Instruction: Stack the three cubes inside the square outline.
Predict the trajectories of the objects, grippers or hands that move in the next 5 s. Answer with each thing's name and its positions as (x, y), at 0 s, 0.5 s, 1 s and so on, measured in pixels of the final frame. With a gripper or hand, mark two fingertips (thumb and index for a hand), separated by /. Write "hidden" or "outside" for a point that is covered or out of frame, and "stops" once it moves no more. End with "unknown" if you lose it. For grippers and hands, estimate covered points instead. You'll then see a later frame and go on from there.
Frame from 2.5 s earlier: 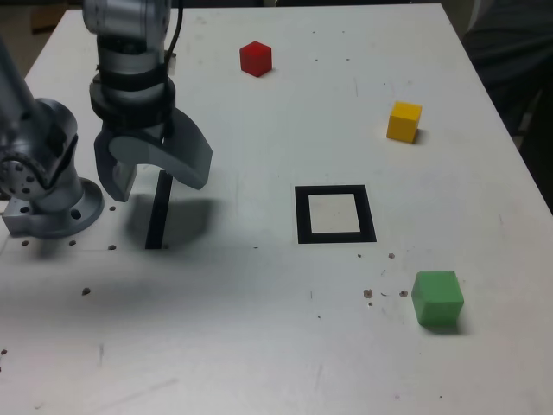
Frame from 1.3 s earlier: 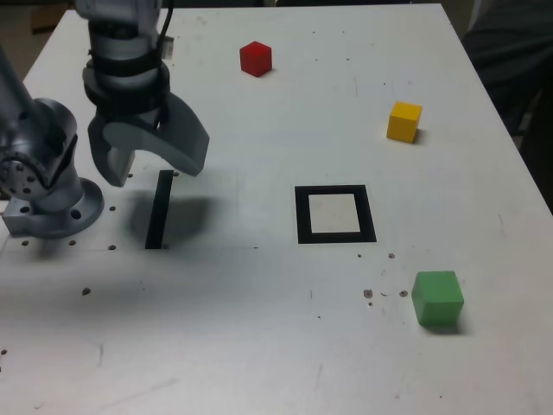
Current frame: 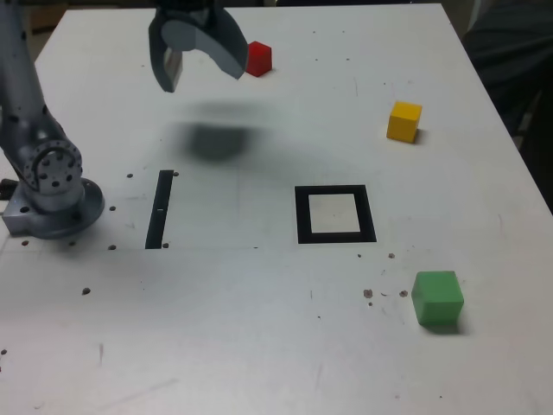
red cube: (256, 59) (256, 59) (256, 59) (256, 59) (256, 59) (255, 59) (255, 59) (253, 60) (248, 60) (252, 64) (260, 76)
gripper: (244, 96)/(179, 85) (259, 75)/(197, 66) (268, 58)/(210, 44) (282, 53)/(227, 39) (284, 55)/(234, 35) (285, 61)/(237, 41) (285, 74)/(241, 55) (268, 73)/(240, 61) (265, 73)/(242, 63) (271, 74)/(248, 66) (278, 77)/(253, 69)

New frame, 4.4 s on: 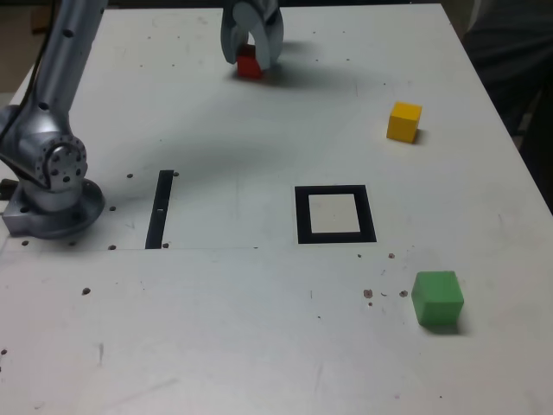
red cube: (251, 61) (258, 73) (266, 86) (274, 98) (294, 129) (313, 164) (325, 184) (330, 191) (336, 199) stops
gripper: (270, 74)/(246, 65) (275, 76)/(251, 68) (285, 89)/(258, 81) (294, 110)/(265, 101) (313, 139)/(280, 131) (336, 179)/(302, 172) (348, 207)/(314, 201) (390, 222)/(317, 210) (381, 189)/(307, 182) (391, 132)/(319, 121) (418, 119)/(347, 101)

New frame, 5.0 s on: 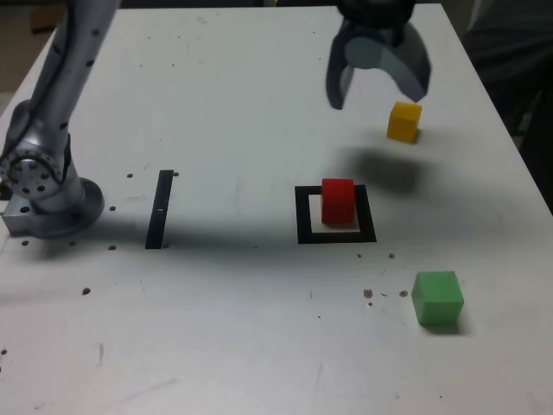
yellow cube: (404, 122) (404, 122) (404, 122) (403, 122) (400, 121) (394, 112) (365, 104) (347, 112) (336, 135) (334, 153) (336, 164)
human hand: outside outside outside outside outside (528, 52)/(543, 83) (483, 32)/(492, 49) (502, 33)/(510, 49) (532, 43)/(542, 64) outside outside
gripper: (418, 119)/(347, 101) (435, 124)/(372, 102) (442, 137)/(386, 117) (416, 133)/(395, 125) (415, 132)/(394, 125) (410, 123)/(389, 115) (380, 113)/(357, 105) (361, 118)/(336, 113) (352, 146)/(326, 142) (349, 164)/(322, 160) (354, 174)/(327, 170)

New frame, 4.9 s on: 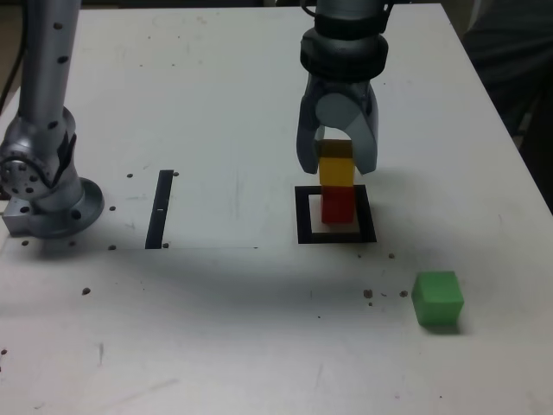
yellow cube: (336, 163) (337, 170) (338, 174) stops
gripper: (353, 173)/(326, 169) (356, 181)/(329, 177) (398, 188)/(321, 174) (394, 171)/(315, 160) (398, 148)/(316, 131) (431, 163)/(346, 134) (461, 236)/(382, 183) (451, 293)/(394, 220) (461, 322)/(415, 244) (450, 351)/(413, 275) (436, 323)/(418, 286)

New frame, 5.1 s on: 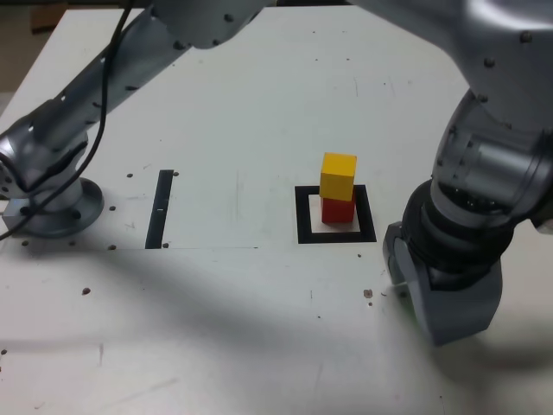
green cube: (437, 298) (426, 288) (403, 239) (373, 164) (350, 135) (332, 137) (335, 144) (341, 151) stops
gripper: (435, 322)/(420, 291) (429, 314)/(416, 287) (423, 256)/(405, 231) (394, 166)/(367, 149) (350, 145)/(322, 136) (339, 151)/(311, 142) (346, 167)/(319, 158) (402, 179)/(323, 154) (396, 156)/(314, 136) (332, 126)/(250, 109) (240, 162)/(162, 148)

